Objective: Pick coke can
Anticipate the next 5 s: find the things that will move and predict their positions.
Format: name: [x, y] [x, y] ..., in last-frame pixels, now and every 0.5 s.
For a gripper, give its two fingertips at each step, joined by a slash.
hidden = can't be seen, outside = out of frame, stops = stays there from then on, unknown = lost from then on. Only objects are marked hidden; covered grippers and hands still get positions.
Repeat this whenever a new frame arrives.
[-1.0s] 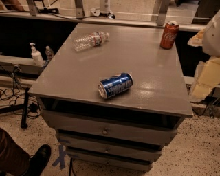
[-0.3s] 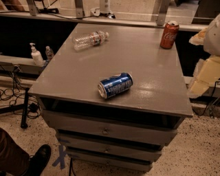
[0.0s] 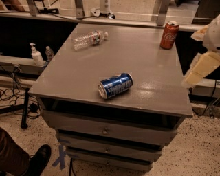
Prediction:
red coke can: [169, 35] [169, 35] [169, 35] [169, 35] [169, 35] [169, 35] [169, 35] [169, 35] [169, 35] [169, 35] [164, 35]
robot gripper with yellow fingers: [184, 85]/[192, 36] [178, 68]/[196, 29] [172, 61]/[196, 27] [168, 57]/[195, 26] [166, 56]/[196, 29] [164, 54]/[195, 31] [162, 51]/[191, 35] [159, 47]/[187, 39] [155, 45]/[182, 36] [154, 42]/[177, 34] [155, 39]/[166, 34]

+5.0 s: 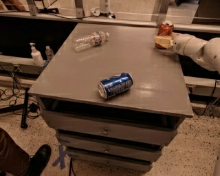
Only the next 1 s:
red coke can: [164, 35] [162, 32] [158, 25]
robot gripper with yellow fingers: [155, 39]/[166, 34] [155, 36]/[164, 31] [150, 29]/[160, 24]

